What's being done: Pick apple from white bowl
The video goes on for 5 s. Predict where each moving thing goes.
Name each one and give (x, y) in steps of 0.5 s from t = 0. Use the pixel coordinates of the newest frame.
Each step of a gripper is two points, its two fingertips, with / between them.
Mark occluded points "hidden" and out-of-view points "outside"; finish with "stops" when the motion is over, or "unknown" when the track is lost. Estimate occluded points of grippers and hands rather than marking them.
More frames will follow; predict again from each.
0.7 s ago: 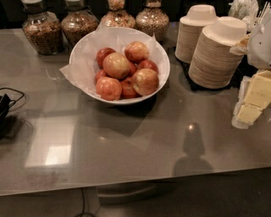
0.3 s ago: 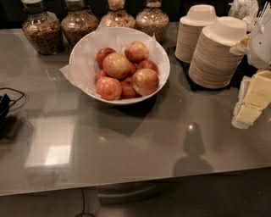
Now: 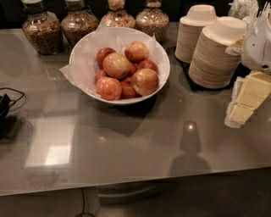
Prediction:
robot gripper with yellow fingers: (232, 123)/(228, 50) (224, 122)/(222, 50) (215, 120)/(220, 51) (199, 116)/(212, 52) (181, 105)/(198, 48) (173, 97)/(191, 44) (168, 96)/(186, 44) (159, 94)/(178, 44) (151, 92)/(169, 47) (145, 90)/(161, 51) (139, 88)/(155, 53)

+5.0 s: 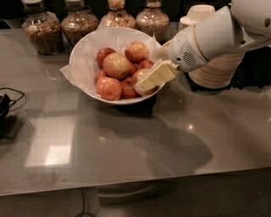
red-yellow apple: (145, 82) (145, 82) (145, 82) (145, 82) (145, 81) (146, 80) (146, 80) (145, 80) (144, 77) (142, 69) (142, 65)
robot gripper with yellow fingers: (139, 88)/(155, 53) (139, 89)/(155, 57) (140, 90)/(154, 60) (140, 91)/(154, 63) (140, 92)/(154, 65) (140, 92)/(153, 68) (140, 92)/(153, 69) (140, 91)/(153, 70) (138, 88)/(151, 67) (138, 80)/(149, 58) (139, 79)/(149, 52)

